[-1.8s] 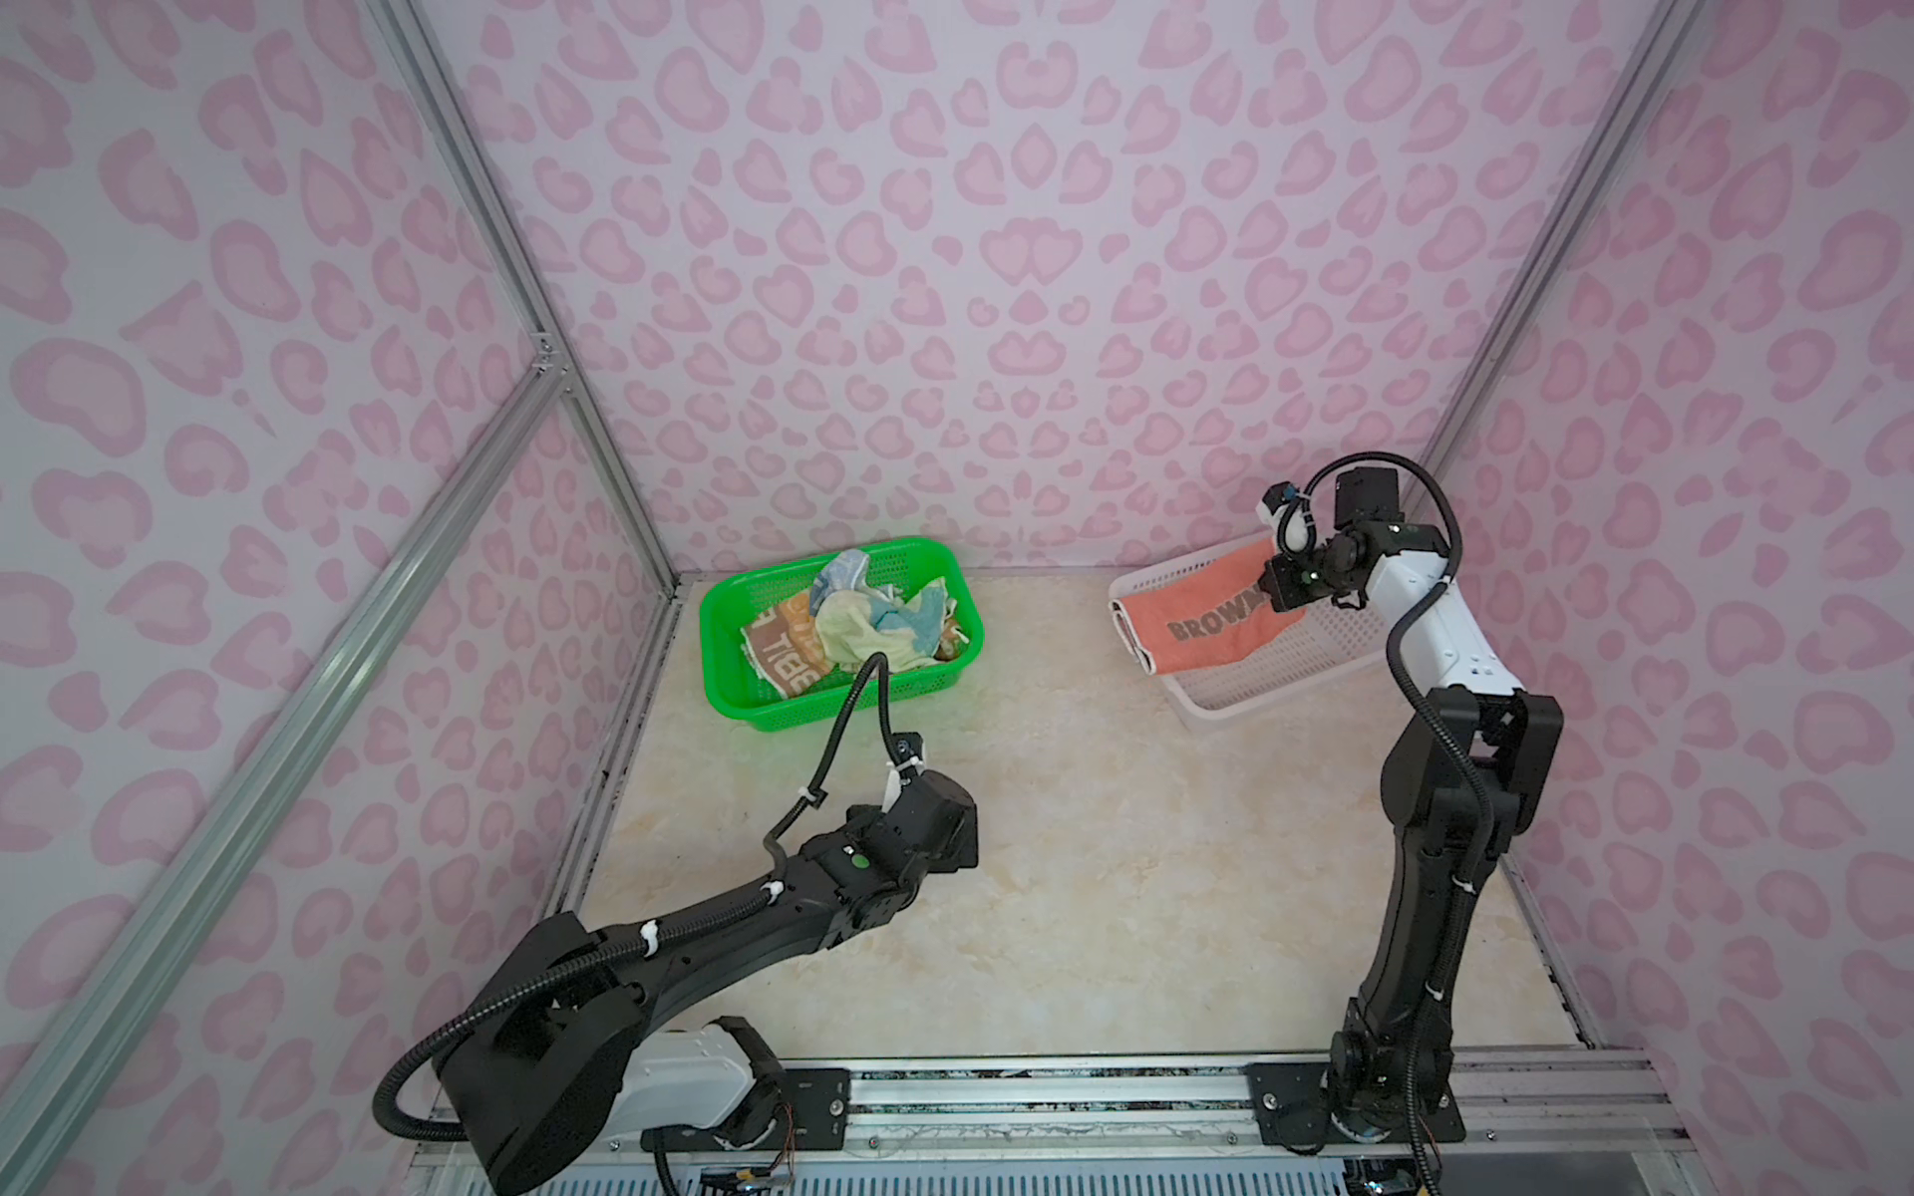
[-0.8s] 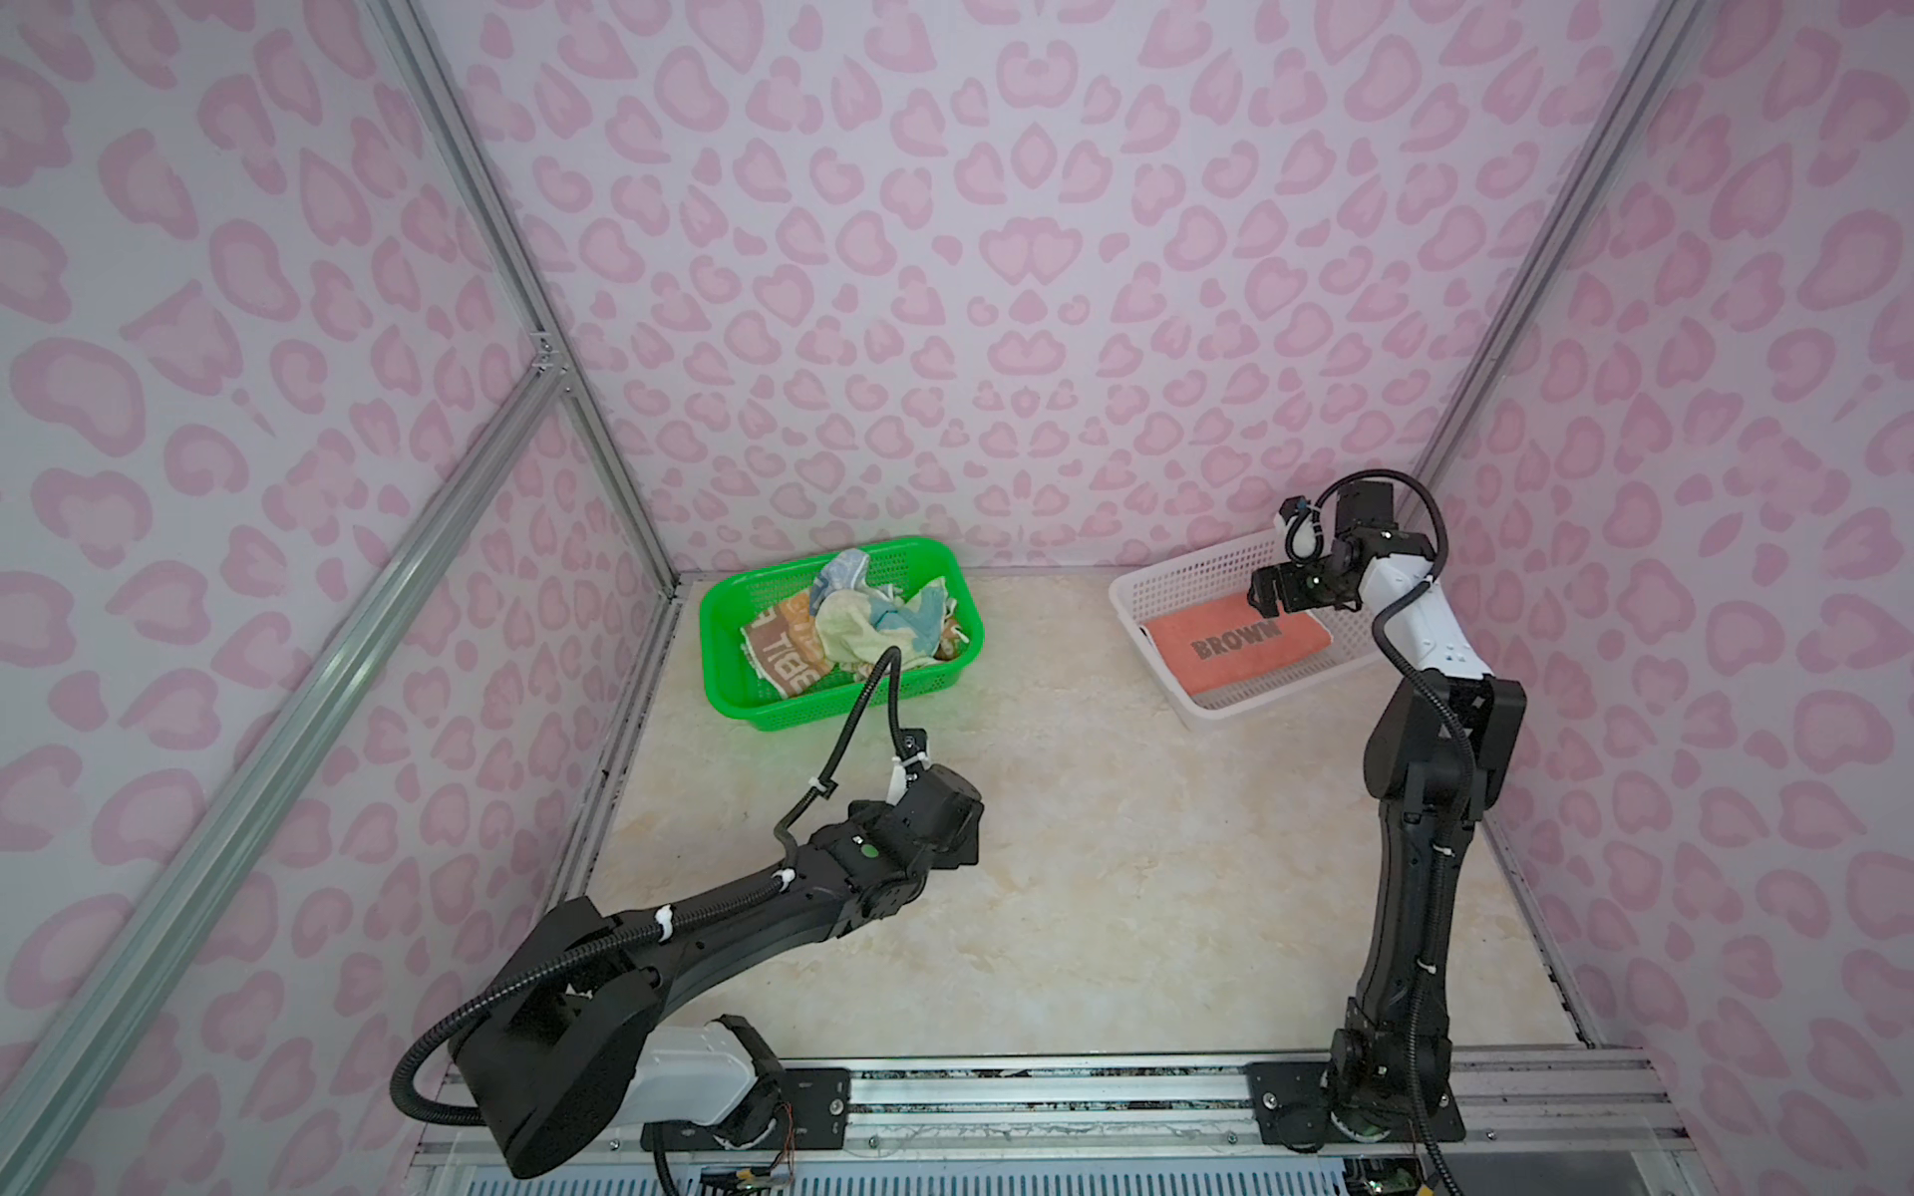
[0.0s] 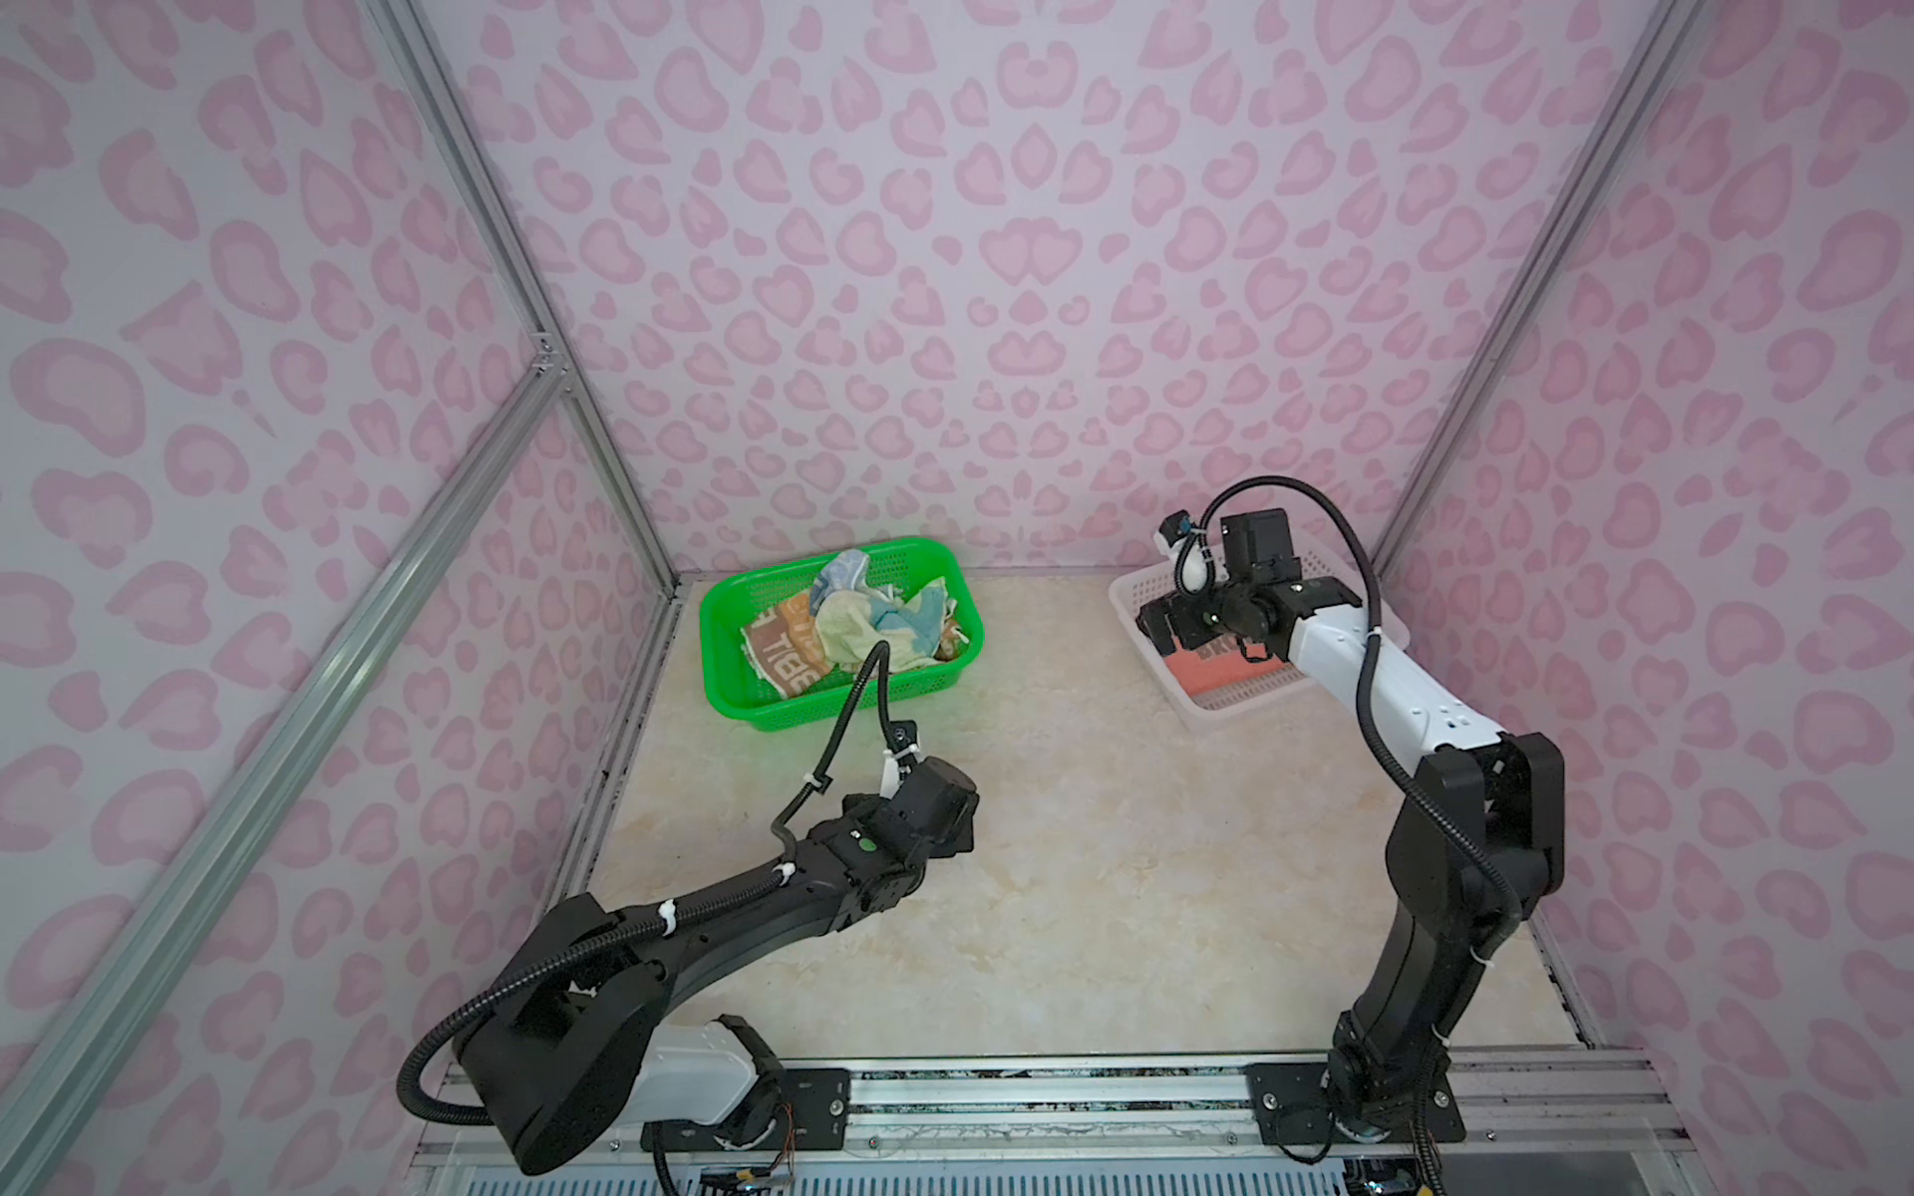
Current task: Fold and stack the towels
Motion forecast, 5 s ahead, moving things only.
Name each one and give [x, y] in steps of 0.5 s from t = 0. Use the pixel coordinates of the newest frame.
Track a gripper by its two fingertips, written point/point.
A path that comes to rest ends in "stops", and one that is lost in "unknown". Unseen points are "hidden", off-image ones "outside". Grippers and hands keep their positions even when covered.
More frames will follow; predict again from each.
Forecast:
teal and yellow towel: [882, 625] [882, 625] [882, 625] [882, 625] [882, 625] [895, 625] [918, 631] [974, 694] [1033, 785] [1068, 856] [1022, 845]
robot's left gripper: [878, 803]/[954, 800] [832, 735]/[907, 717] [827, 668]/[899, 648] [852, 653]/[906, 639] [875, 633]/[888, 629] [884, 615]/[887, 614] [904, 576]/[907, 576] [973, 612]/[976, 613] [1095, 749]/[1097, 751] [1050, 774]/[1052, 776] [951, 751]/[1016, 784]
robot's right gripper: [1141, 620]/[1201, 590] [1025, 730]/[1073, 681] [1024, 765]/[1075, 717] [1067, 754]/[1133, 715] [1102, 752]/[1175, 722] [1097, 764]/[1166, 731] [1095, 765]/[1161, 733] [1133, 748]/[1205, 727] [1156, 754]/[1230, 734] [1171, 748]/[1247, 732] [1127, 790]/[1189, 745]

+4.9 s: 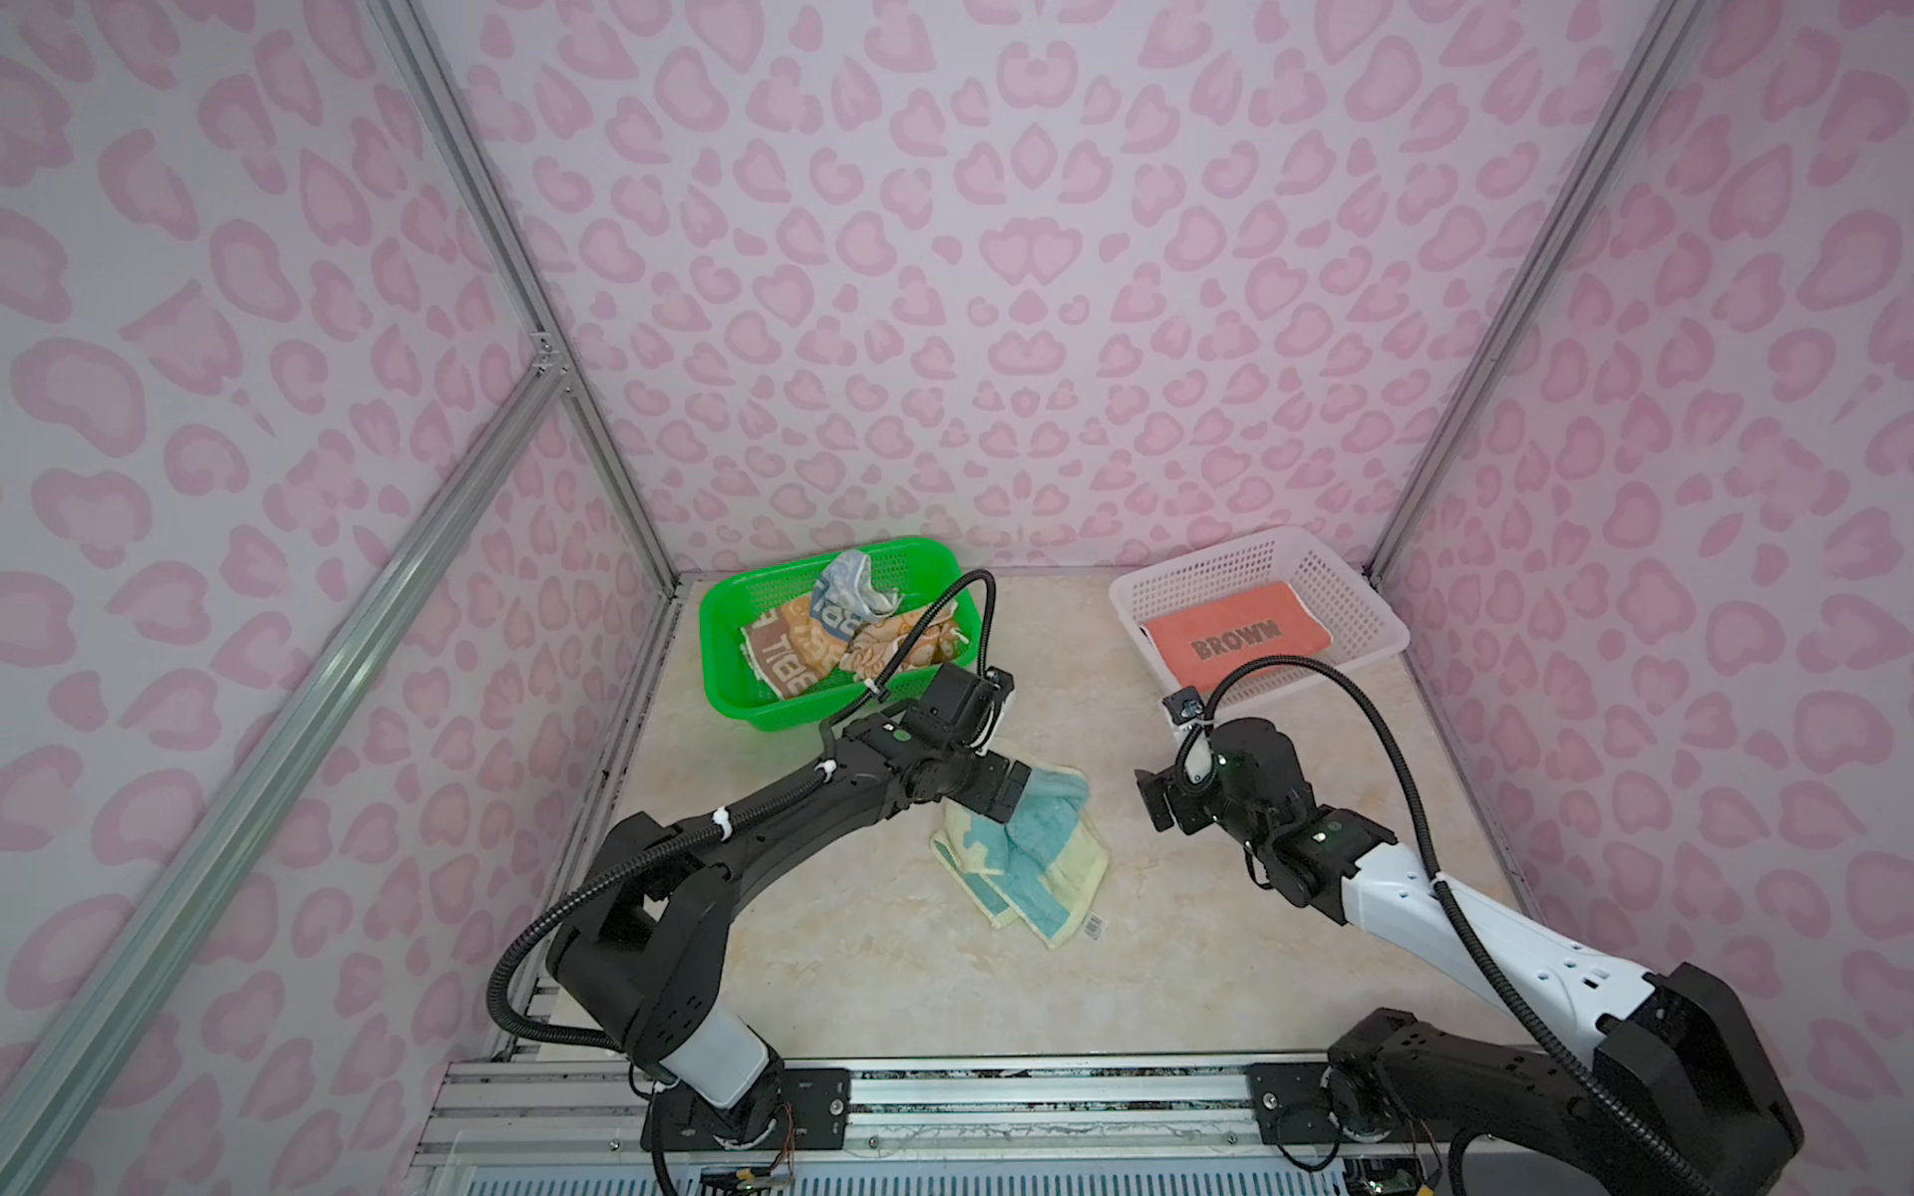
teal and yellow towel: [1023, 846] [1021, 840] [1020, 837] [1020, 837] [1020, 837] [1020, 837] [1016, 835] [1011, 831] [998, 818] [988, 806] [982, 798]
robot's left gripper: [956, 756]/[1020, 789] [930, 748]/[1000, 780] [905, 750]/[980, 771] [888, 750]/[964, 769] [878, 756]/[955, 775] [873, 757]/[950, 778] [876, 758]/[953, 780] [874, 761]/[951, 783] [899, 780]/[971, 814] [949, 803]/[1012, 861] [981, 813]/[1025, 882]
robot's right gripper: [1140, 771]/[1209, 737] [1115, 880]/[1132, 804] [1095, 925]/[1083, 861] [1077, 919]/[1067, 885] [1058, 888]/[1057, 886] [1081, 898]/[1076, 857] [1100, 875]/[1096, 835] [1080, 843]/[1080, 840] [1042, 791]/[1043, 790] [1026, 774]/[1028, 773] [1030, 775]/[1031, 774]

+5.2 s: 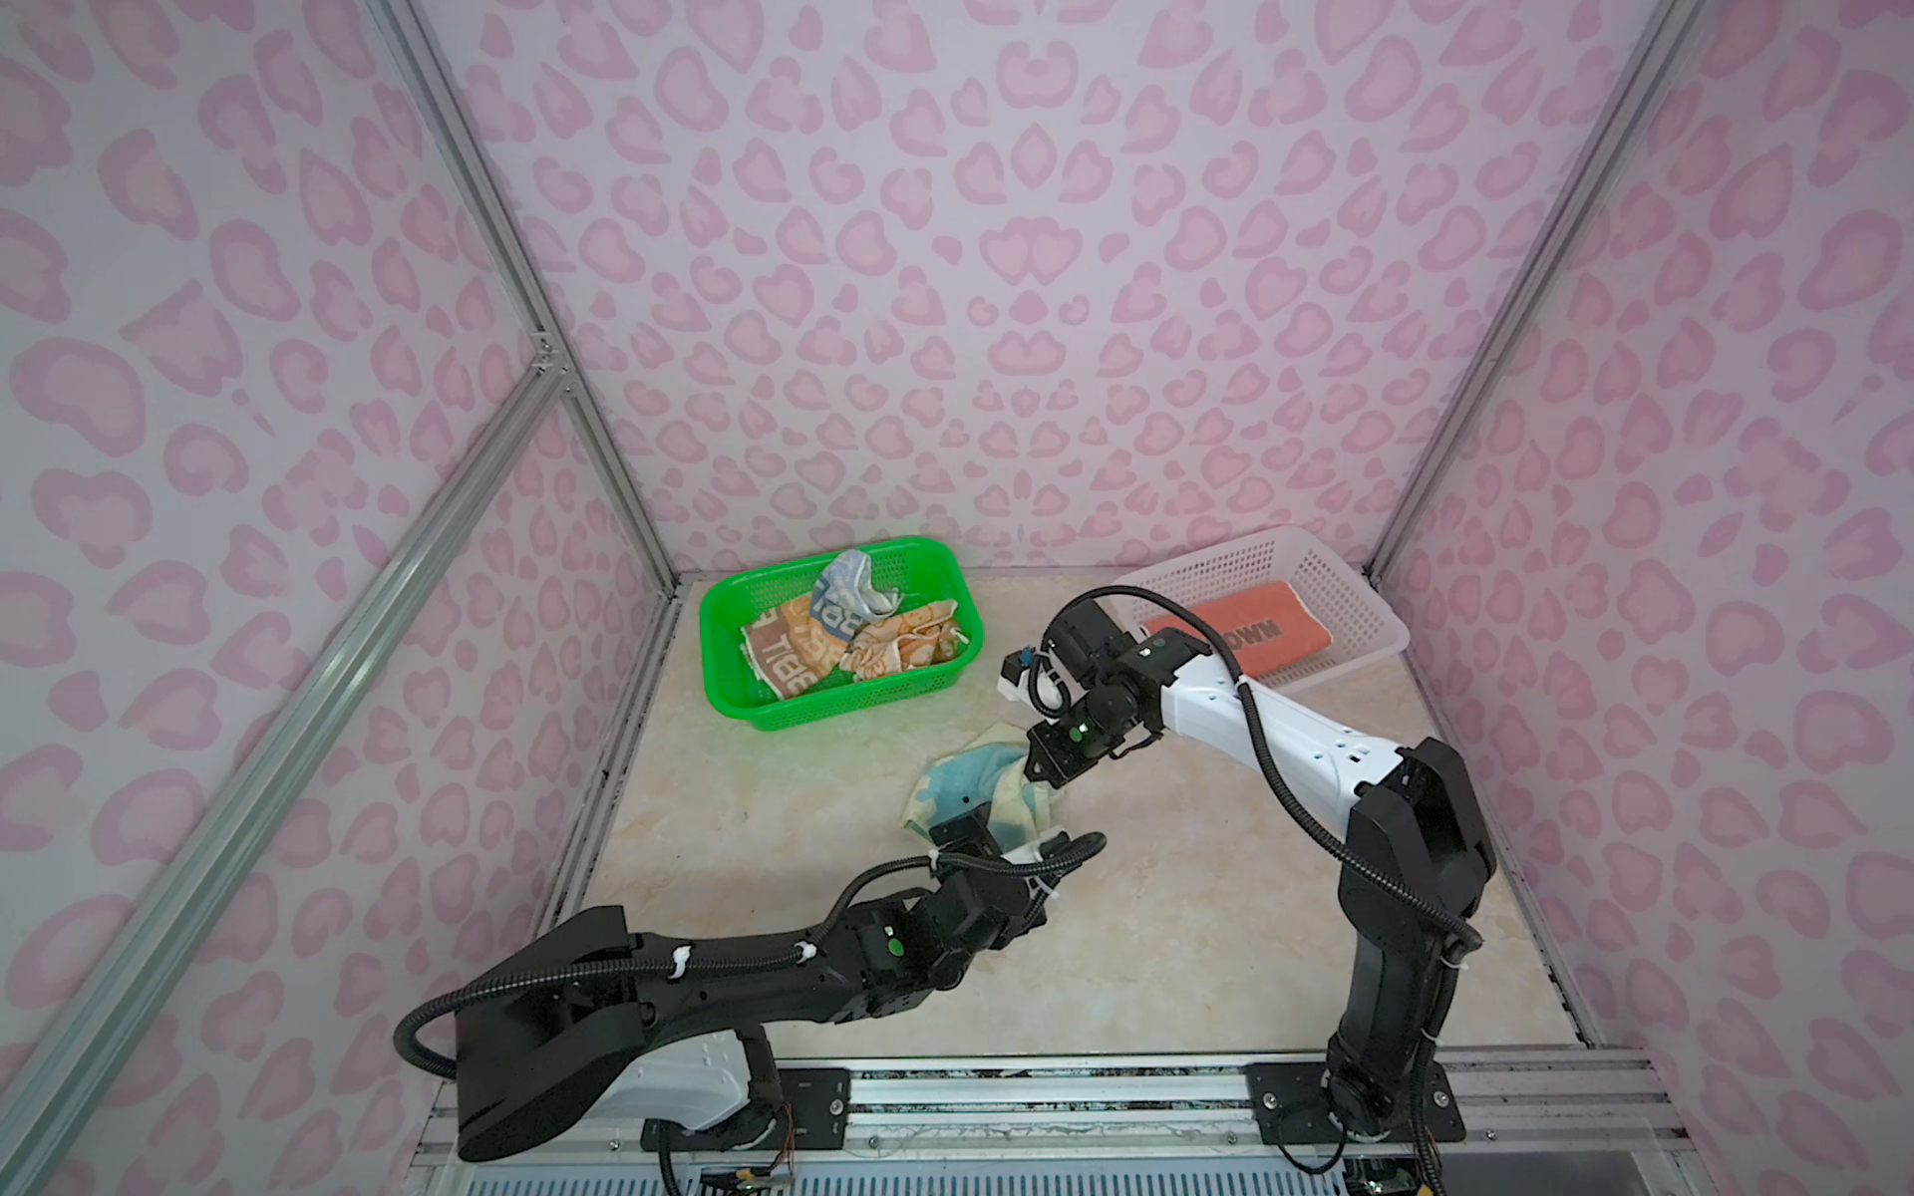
teal and yellow towel: [981, 795] [981, 792] [981, 792] [986, 801] [1000, 815] [999, 810] [995, 809] [1004, 786] [1036, 732] [1048, 704] [1024, 746]
robot's left gripper: [989, 806]/[1031, 874] [1003, 803]/[1034, 862] [1019, 822]/[1021, 825] [989, 799]/[992, 802] [975, 775]/[978, 777] [953, 767]/[956, 769] [944, 766]/[947, 768] [946, 701]/[949, 702] [960, 571]/[964, 572] [938, 559]/[942, 560] [935, 598]/[938, 599]
robot's right gripper: [1030, 774]/[1031, 773] [1030, 775]/[1031, 775] [1031, 775]/[1032, 774] [1029, 803]/[1045, 791] [1054, 805]/[1076, 789] [1024, 848]/[1046, 834] [1027, 837]/[1028, 836] [1076, 726]/[1077, 725] [1162, 623]/[1164, 621] [1199, 592]/[1201, 590] [1169, 703]/[1170, 701]

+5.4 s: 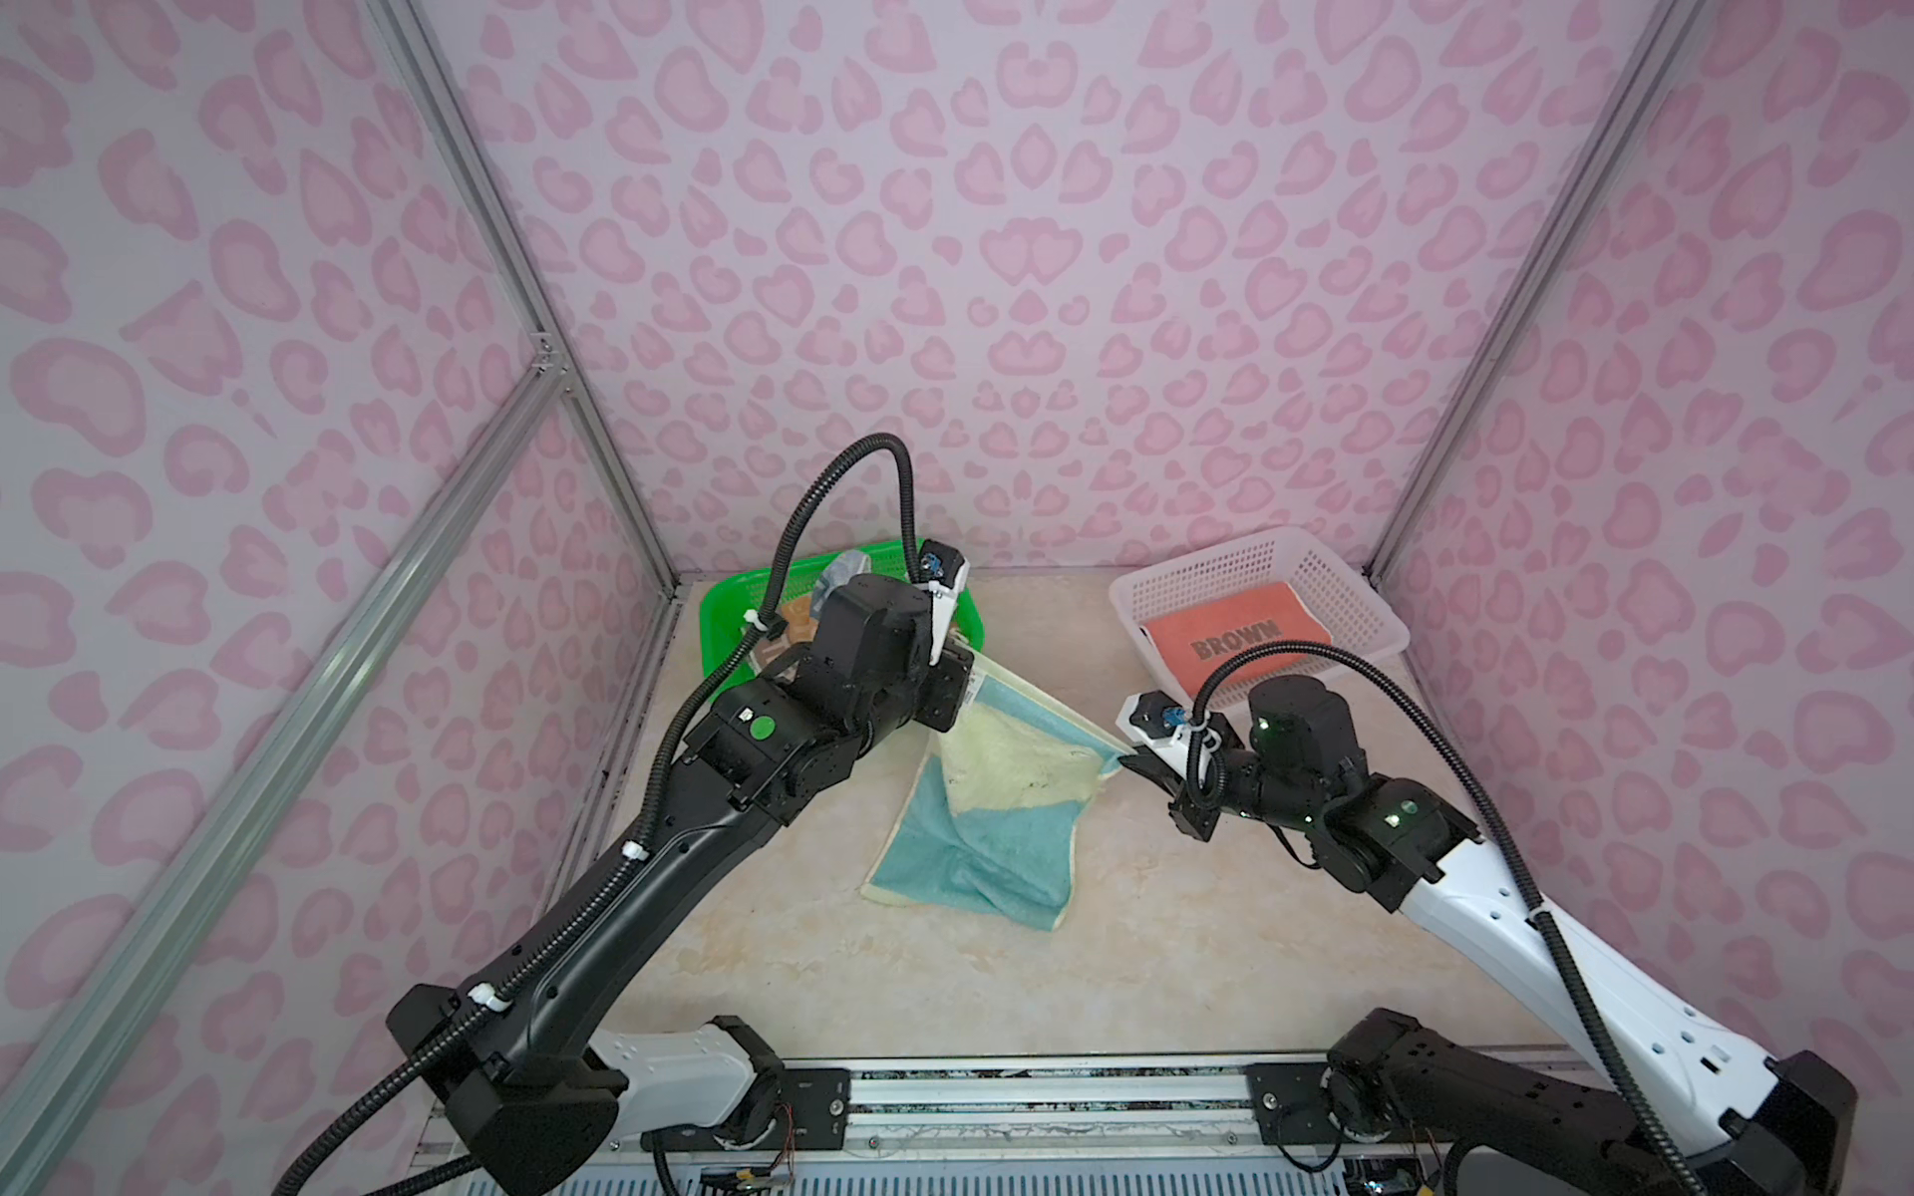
teal and yellow towel: [996, 801] [983, 822] [974, 826] [972, 840] [974, 845] [975, 847] [975, 850] [975, 852] [975, 852] [975, 850] [978, 817]
robot's left gripper: [941, 637]/[945, 638] [946, 695]/[949, 696] [937, 685]/[940, 686] [940, 751]/[943, 752] [960, 821]/[963, 822] [966, 796]/[969, 798] [964, 787]/[967, 789] [955, 786]/[958, 788] [945, 780]/[948, 782] [931, 779]/[934, 781] [922, 746]/[925, 747]
robot's right gripper: [1128, 759]/[1129, 757] [1095, 814]/[1096, 813] [1090, 849]/[1102, 838] [1049, 788]/[1069, 771] [1017, 737]/[1029, 708] [1020, 772]/[1020, 733] [1006, 797]/[1000, 762] [1033, 795]/[1029, 763] [1032, 808]/[1027, 780] [1034, 802]/[1031, 786] [1044, 729]/[1044, 727]

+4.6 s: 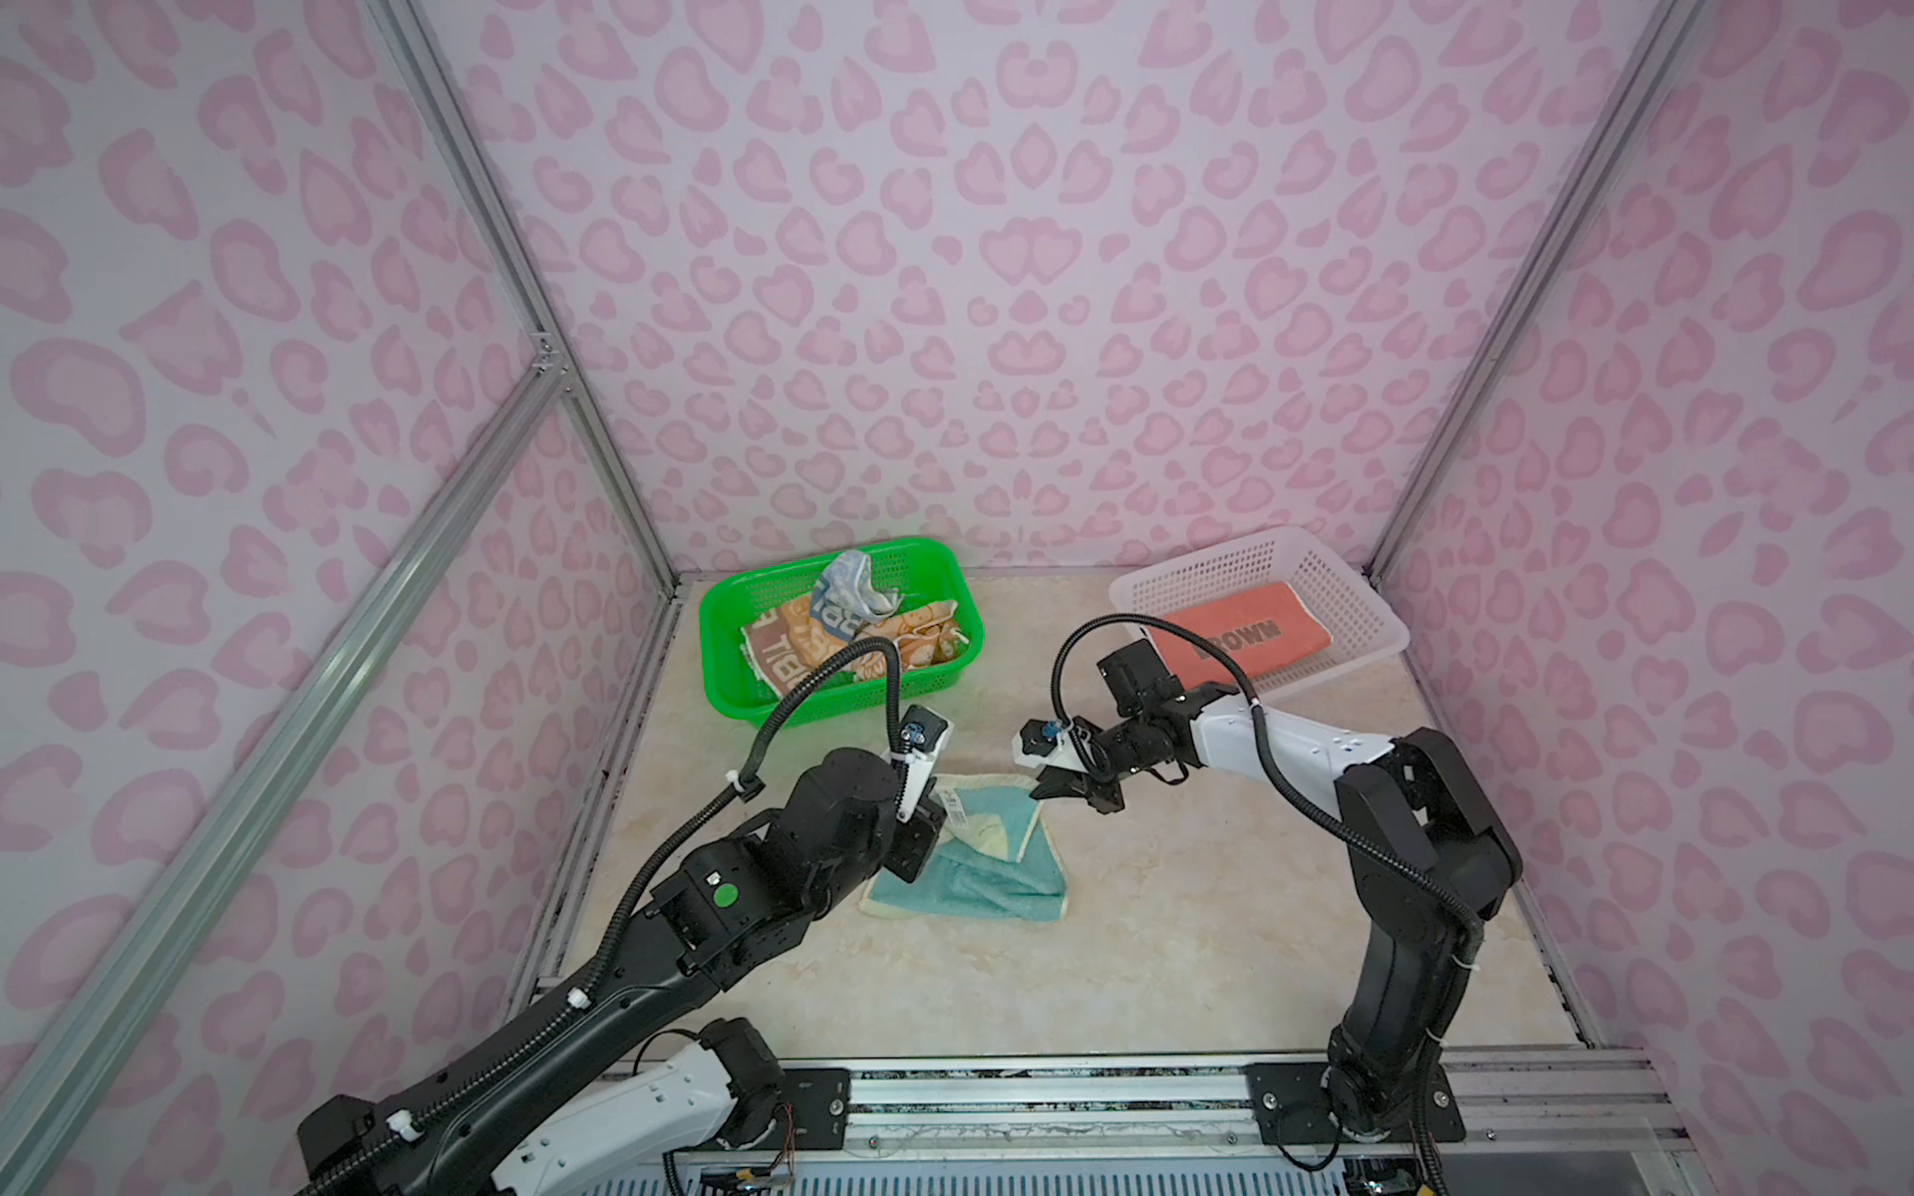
teal and yellow towel: [975, 849] [983, 802] [1008, 727] [1030, 715] [1042, 775] [1054, 781] [1038, 798] [1038, 815] [1038, 830] stops
robot's left gripper: [930, 779]/[934, 781] [922, 718]/[926, 719] [932, 589]/[936, 590] [900, 598]/[904, 599] [922, 610]/[926, 611] [952, 598]/[956, 599] [952, 662]/[955, 662] [949, 711]/[952, 712] [956, 770]/[959, 771] [956, 835]/[958, 836] [934, 872]/[954, 876]
robot's right gripper: [1033, 795]/[1032, 792] [1056, 691]/[1056, 690] [1139, 578]/[1141, 576] [1177, 604]/[1178, 601] [1188, 620]/[1190, 618] [1154, 634]/[1155, 633] [1127, 692]/[1128, 691] [1130, 752]/[1131, 752] [1140, 810]/[1142, 810] [1137, 879]/[1138, 878] [1133, 914]/[1150, 905]

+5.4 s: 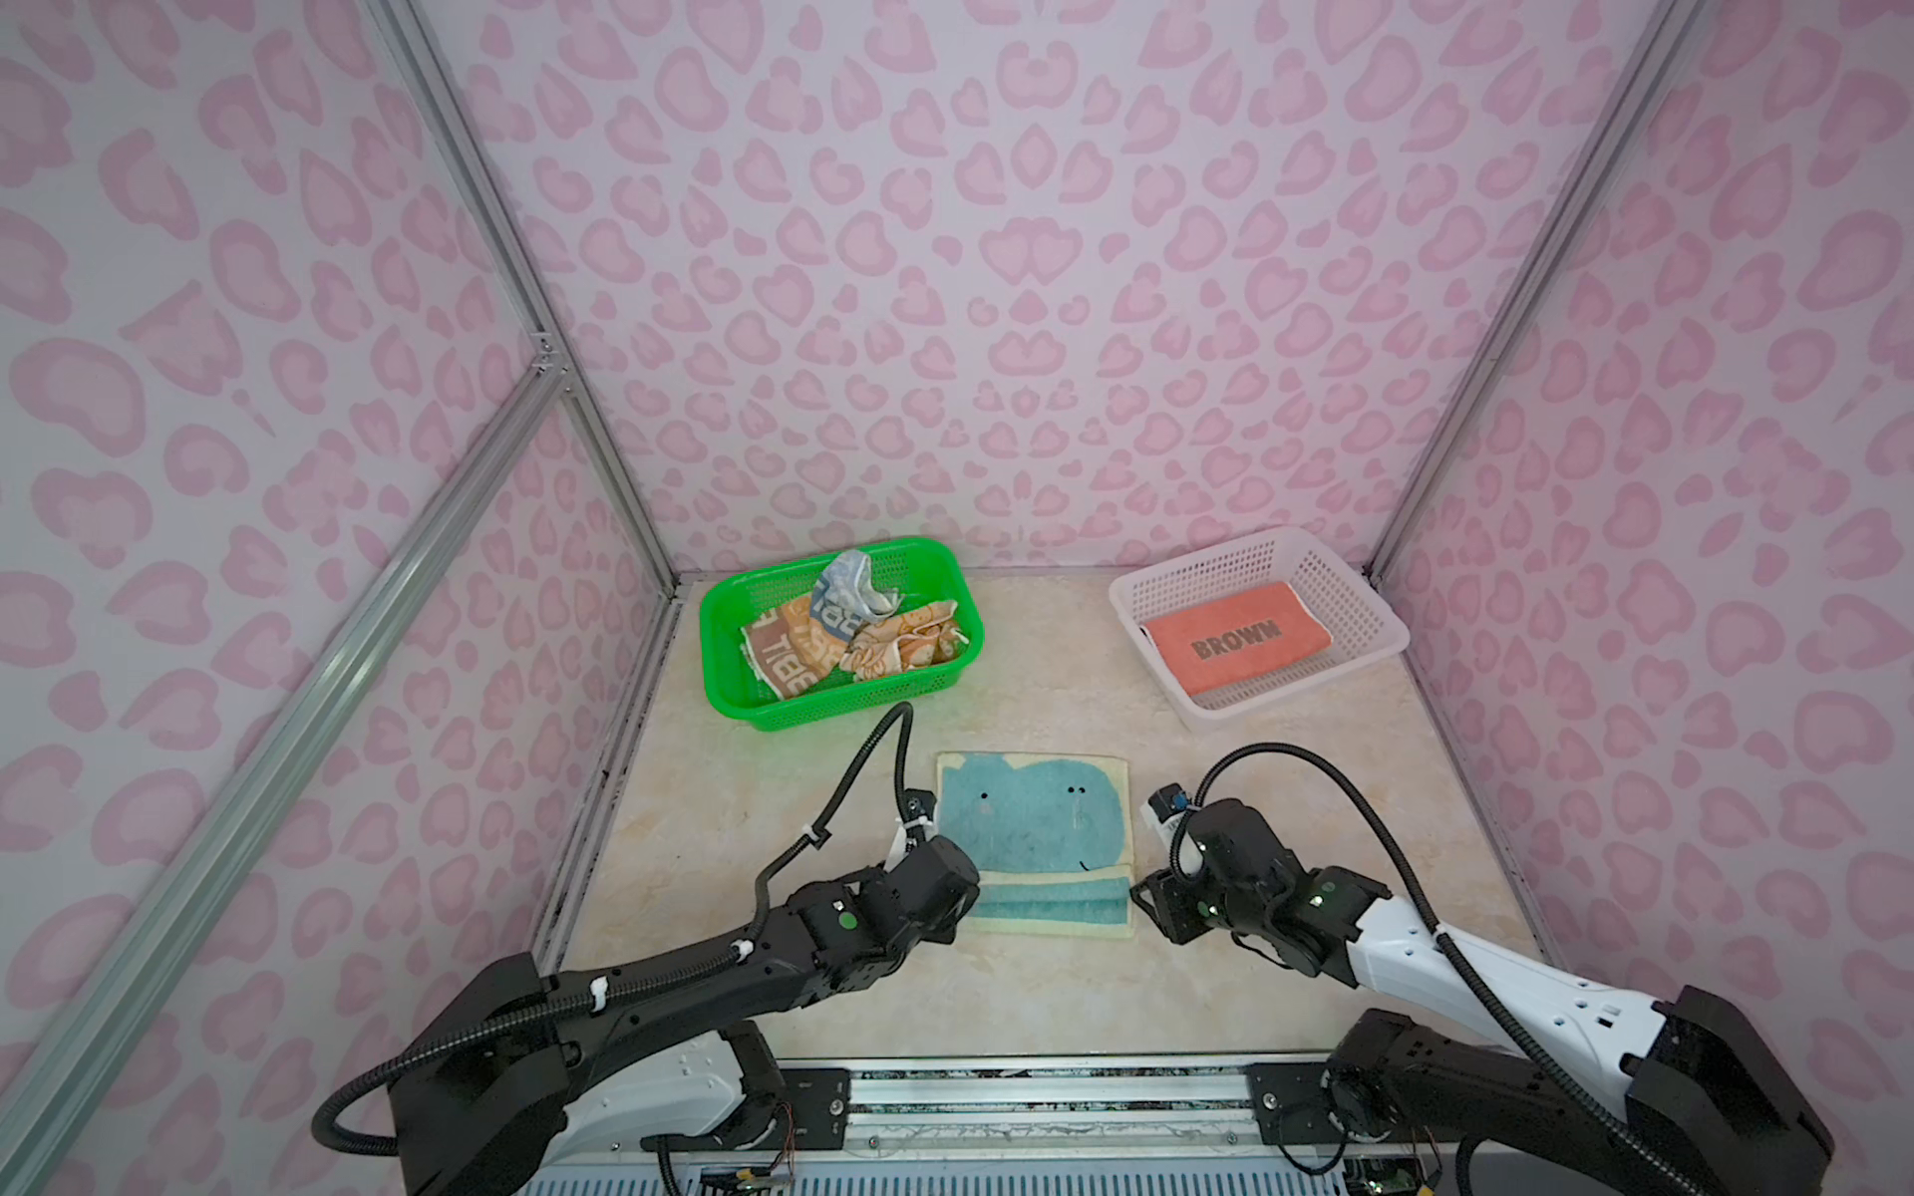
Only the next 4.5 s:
robot's left gripper: [915, 875]/[946, 880] [889, 872]/[925, 874] [891, 854]/[930, 857] [887, 835]/[935, 838] [908, 772]/[956, 774] [915, 752]/[959, 754] [925, 751]/[965, 753] [932, 751]/[965, 752] [954, 748]/[956, 748] [951, 737]/[953, 737]
robot's right gripper: [1133, 895]/[1159, 883] [1104, 862]/[1130, 853] [1098, 912]/[1119, 900] [1126, 891]/[1150, 880] [1129, 793]/[1157, 791] [1114, 763]/[1138, 763] [1111, 757]/[1133, 757] [1104, 754]/[1122, 754] [1113, 758]/[1114, 758] [1111, 737]/[1112, 737]

